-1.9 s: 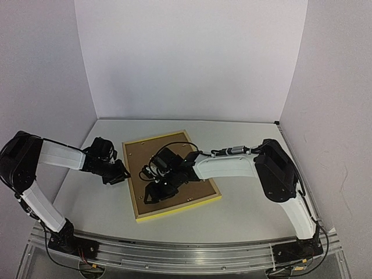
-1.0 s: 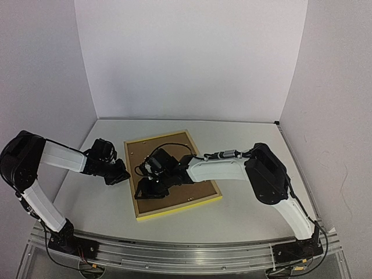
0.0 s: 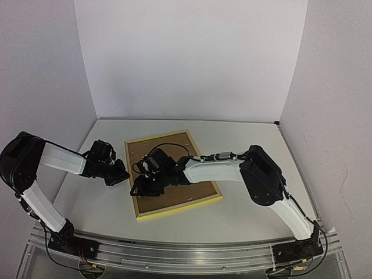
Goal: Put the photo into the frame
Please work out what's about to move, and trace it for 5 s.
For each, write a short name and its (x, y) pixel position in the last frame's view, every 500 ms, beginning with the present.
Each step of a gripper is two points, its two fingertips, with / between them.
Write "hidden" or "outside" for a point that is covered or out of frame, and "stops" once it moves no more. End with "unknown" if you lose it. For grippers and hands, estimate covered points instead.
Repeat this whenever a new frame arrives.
yellow wooden picture frame: (168, 172) (170, 174) (172, 175) (176, 176) (185, 178) (194, 180) (194, 180) (193, 182) (196, 187) (199, 190) (199, 190)
robot's left gripper: (129, 176)/(129, 176) (130, 176)/(130, 176) (131, 176)/(131, 176) (133, 176)/(133, 176) (145, 183)/(145, 183) (151, 191)/(156, 188) (135, 161)/(142, 156) (144, 152)/(146, 151) (145, 161)/(147, 159) stops
robot's right gripper: (132, 194)/(141, 195) (131, 196)/(139, 196) (131, 198)/(138, 197) (138, 191)/(150, 190) (163, 166)/(175, 166) (159, 157)/(166, 150) (160, 167)/(169, 162) (157, 166)/(167, 167) (155, 166)/(164, 168) (153, 171)/(162, 173) (147, 170)/(156, 173)

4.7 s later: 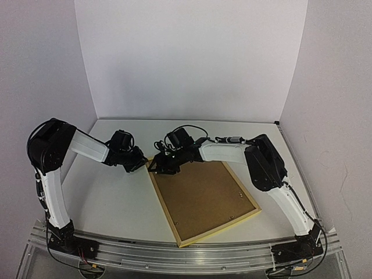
robot's right gripper: (150, 171)/(158, 173) (147, 171)/(155, 173) (149, 174)/(155, 175) (148, 172)/(156, 173) (155, 178)/(164, 179) (153, 176)/(162, 177) (152, 176)/(160, 177) (164, 166)/(175, 167) (189, 171)/(206, 175) (158, 172)/(174, 176) (147, 170)/(162, 174)

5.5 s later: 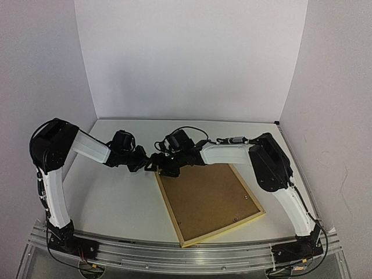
yellow wooden picture frame: (203, 191) (203, 191) (203, 191) (203, 191) (200, 190) (197, 185) (194, 179) (191, 181) stops
robot's left gripper: (150, 162)/(150, 162) (146, 170)/(150, 166) (143, 142)/(160, 136) (157, 153)/(170, 152) (150, 158)/(158, 157) (139, 176)/(142, 176) (139, 187)/(141, 186) (136, 191)/(147, 187) (131, 172)/(140, 168) (139, 176)/(143, 175) (140, 176)/(143, 175)
robot's right gripper: (146, 169)/(161, 174) (189, 170)/(208, 175) (240, 207)/(260, 216) (237, 210)/(254, 217) (239, 203)/(254, 209) (242, 180)/(254, 183) (231, 154)/(241, 156) (221, 155)/(236, 157) (195, 163)/(208, 163) (155, 195)/(166, 193) (143, 191)/(154, 190)

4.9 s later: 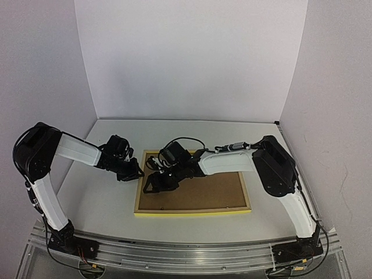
robot's right gripper: (145, 191)/(156, 190) (138, 192)/(148, 191) (134, 193)/(145, 192) (133, 189)/(144, 190) (133, 186)/(144, 188) (143, 177)/(155, 180) (181, 175)/(195, 179) (145, 189)/(159, 190) (134, 192)/(148, 192) (131, 189)/(145, 190) (144, 189)/(159, 189)

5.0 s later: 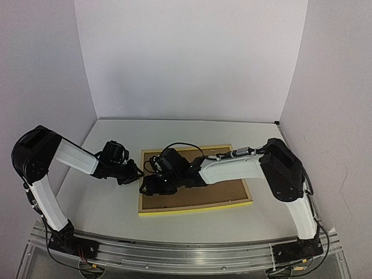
robot's left gripper: (140, 176)/(143, 174) (140, 177)/(142, 175) (139, 196)/(152, 185) (148, 146)/(166, 140) (165, 151)/(177, 153) (170, 155)/(173, 156) (150, 177)/(154, 176) (147, 188)/(153, 186) (144, 181)/(154, 178) (144, 179)/(150, 177) (148, 180)/(151, 179)
robot's right gripper: (141, 190)/(156, 190) (208, 193)/(225, 198) (219, 194)/(236, 201) (226, 194)/(243, 204) (224, 191)/(240, 201) (226, 187)/(239, 196) (223, 165)/(232, 170) (214, 156)/(227, 160) (205, 157)/(221, 161) (155, 203)/(170, 202) (150, 203)/(164, 202)

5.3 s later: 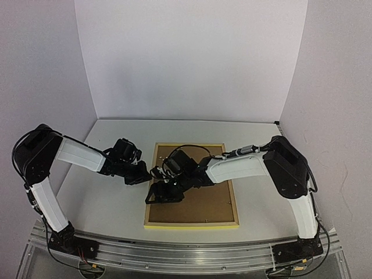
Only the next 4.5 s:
robot's right gripper: (147, 202)/(161, 202) (144, 198)/(158, 199) (142, 198)/(155, 199) (142, 198)/(155, 198) (141, 197)/(154, 197) (140, 195)/(153, 194) (141, 197)/(152, 195) (143, 197)/(152, 195) stops

